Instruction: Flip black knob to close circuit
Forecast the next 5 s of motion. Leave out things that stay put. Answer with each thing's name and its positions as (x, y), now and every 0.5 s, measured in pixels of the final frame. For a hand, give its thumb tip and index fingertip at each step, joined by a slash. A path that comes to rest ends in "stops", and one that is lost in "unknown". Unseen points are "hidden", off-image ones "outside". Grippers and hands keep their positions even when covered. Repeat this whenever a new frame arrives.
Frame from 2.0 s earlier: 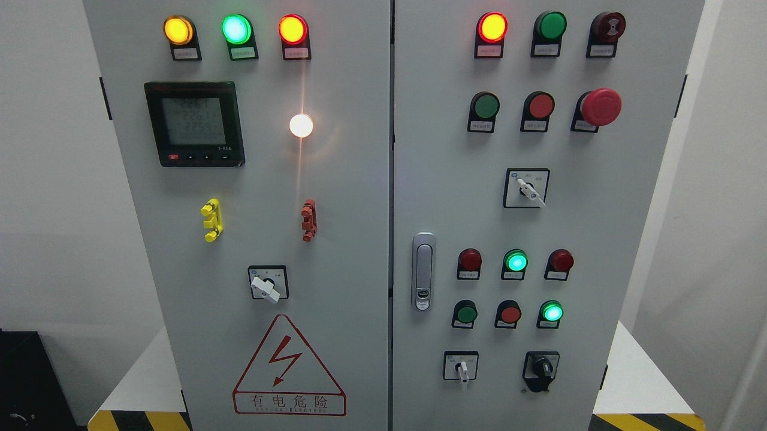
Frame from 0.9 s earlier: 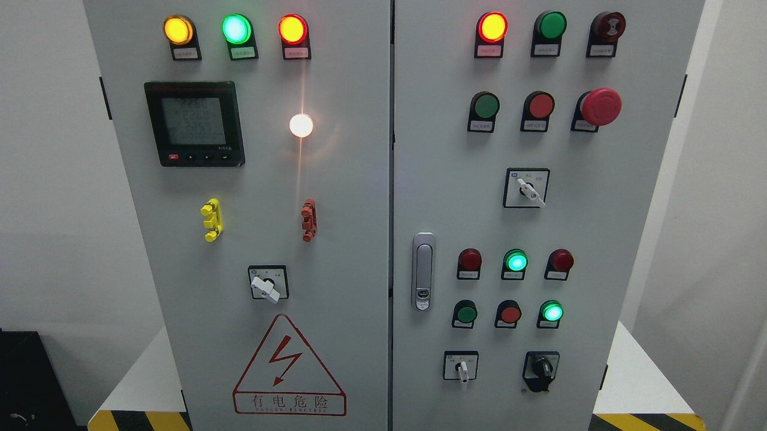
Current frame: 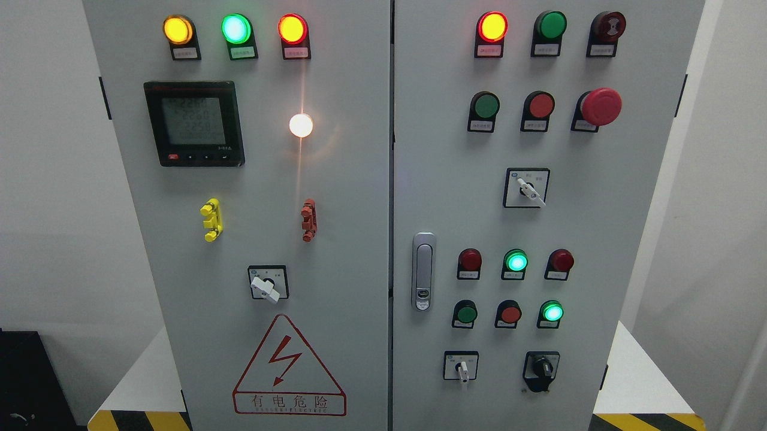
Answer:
right robot hand: outside outside outside outside outside outside (524, 397)/(578, 389) (523, 394)/(576, 385) (522, 388)/(575, 378) (522, 383)/(574, 372) (529, 381)/(581, 372)

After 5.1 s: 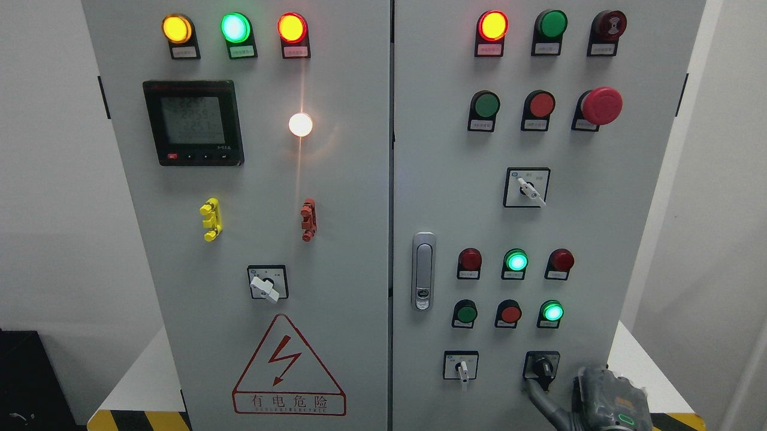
right robot hand: (531, 381)/(582, 372) (531, 381)/(584, 371) (533, 382)/(584, 371) (536, 384)/(589, 373) (540, 385)/(594, 373) (545, 386)/(599, 373) (549, 387)/(603, 373) (549, 387)/(604, 374) (541, 387)/(596, 376) outside outside

